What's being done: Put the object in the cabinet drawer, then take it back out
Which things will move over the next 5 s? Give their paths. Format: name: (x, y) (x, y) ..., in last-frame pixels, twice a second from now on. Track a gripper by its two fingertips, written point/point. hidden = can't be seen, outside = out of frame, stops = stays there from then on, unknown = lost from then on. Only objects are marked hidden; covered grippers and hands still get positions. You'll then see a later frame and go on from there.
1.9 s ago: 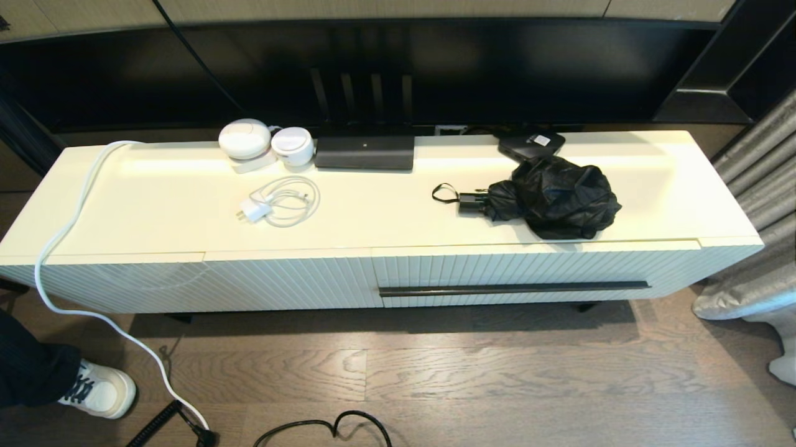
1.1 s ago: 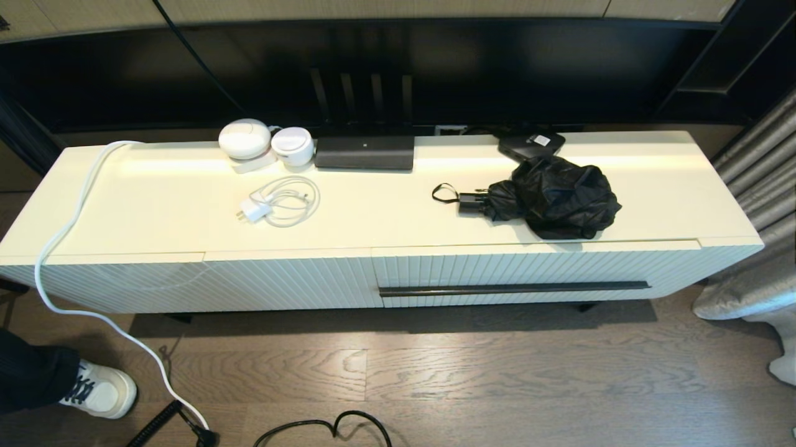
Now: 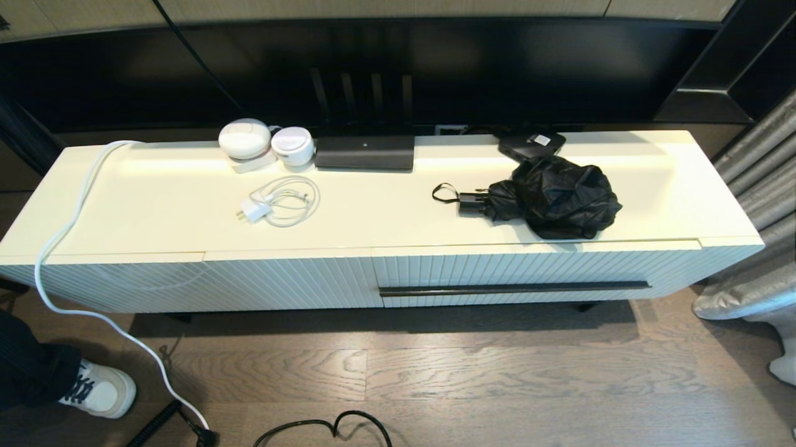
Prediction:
robot's right gripper: outside (695, 267)/(696, 265) (617, 311)/(617, 309) (568, 342)/(566, 325) (547, 377)/(542, 329) (526, 380)/(523, 326) (513, 372)/(512, 318) (513, 358)/(511, 305) (507, 345)/(508, 294) (503, 344)/(503, 295) (501, 340)/(502, 291)

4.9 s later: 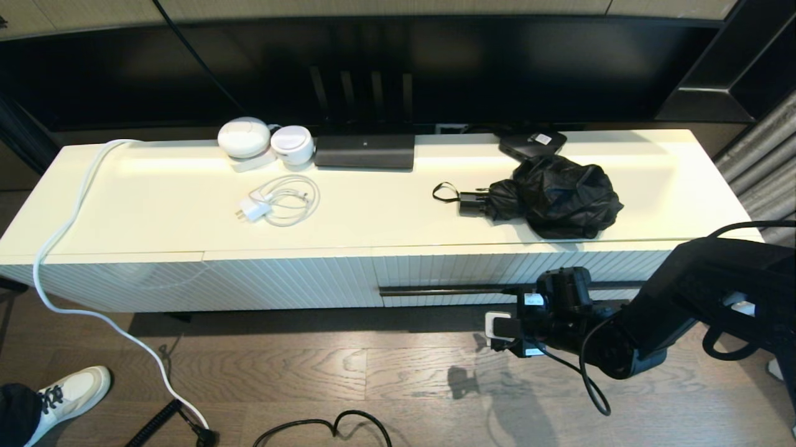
white ribbed drawer with black handle: (527, 273) (527, 273) (527, 273) (527, 273) (528, 276) (530, 282) (531, 288) stops
robot's right gripper: (501, 342)/(502, 292) (498, 334)/(500, 285) (496, 331)/(498, 284) (498, 336)/(500, 289) (502, 351)/(502, 302) (508, 369)/(506, 318) (515, 387)/(512, 333) (521, 386)/(518, 329) (560, 359)/(559, 326) (616, 323)/(616, 321) (561, 293)/(561, 291)

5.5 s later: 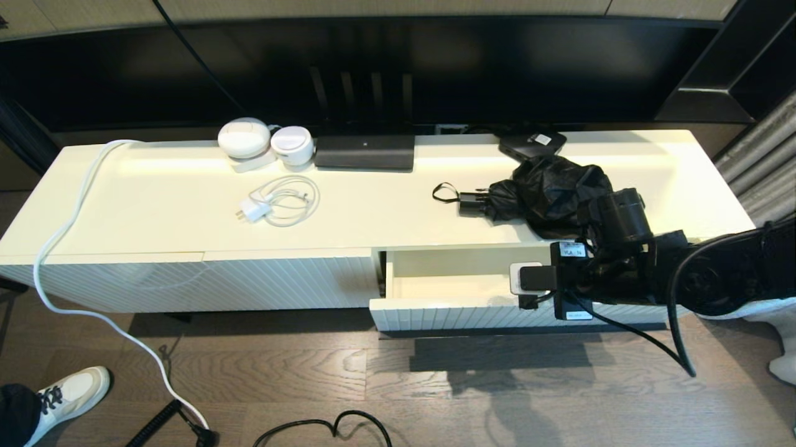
white ribbed drawer with black handle: (532, 291) (532, 291) (532, 291) (534, 294) (537, 302) (540, 309) (543, 313) stops
robot's right gripper: (535, 283)/(534, 281) (529, 275)/(529, 274) (530, 285)/(530, 284) (536, 303)/(536, 301) (544, 327)/(544, 325) (551, 351)/(551, 349) (558, 368)/(558, 367) (561, 367)/(560, 366) (572, 333)/(572, 331) (606, 274)/(606, 272) (588, 229)/(588, 227)

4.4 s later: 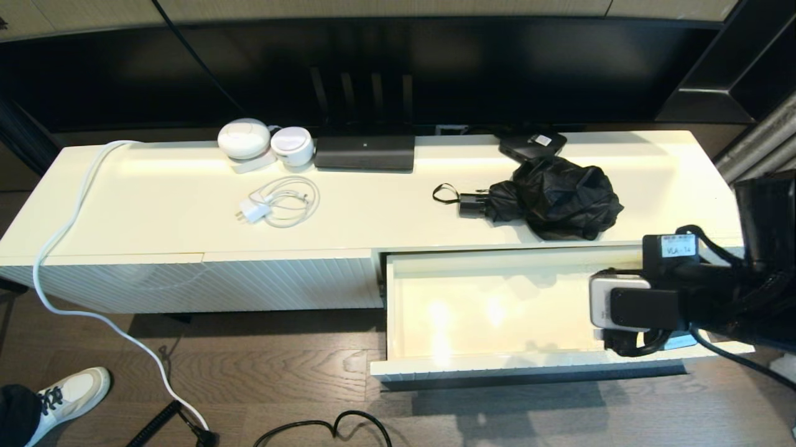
robot's right gripper: (598, 284)/(598, 282) (599, 238)/(599, 237) (548, 209)/(548, 208) (537, 223)/(534, 202) (525, 222)/(518, 173) (524, 223)/(517, 168) (510, 223)/(503, 169) (504, 227)/(498, 173) (512, 223)/(505, 168) (520, 223)/(511, 167) (526, 221)/(521, 165)

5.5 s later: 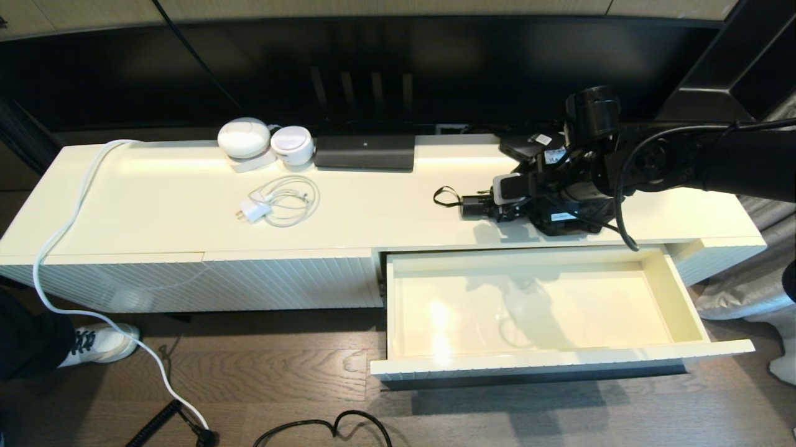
black folded umbrella: (546, 197) (547, 192) (548, 187) (561, 193) (599, 220) (625, 276) (608, 299) (575, 289) (559, 290) (548, 294) (539, 298)
robot's right gripper: (535, 219)/(532, 164) (535, 207)/(534, 176) (535, 204)/(535, 182) (546, 202)/(545, 178) (602, 238)/(599, 210) (636, 306)/(633, 275) (609, 320)/(607, 291) (573, 304)/(573, 278) (557, 293)/(558, 270) (547, 294)/(548, 272) (547, 299)/(549, 257)

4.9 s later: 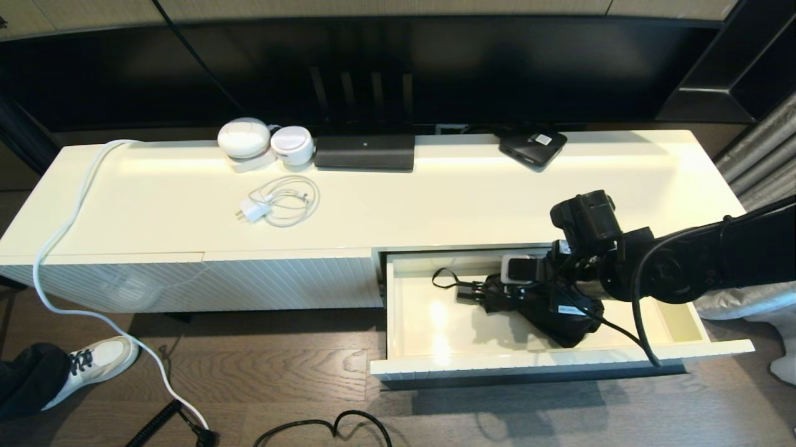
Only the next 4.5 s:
robot's right gripper: (546, 299)/(548, 259) (564, 293)/(568, 237) (637, 318)/(637, 248) (679, 389)/(679, 386) outside outside outside (571, 426)/(570, 424) (549, 389)/(548, 387) (555, 391)/(555, 390)

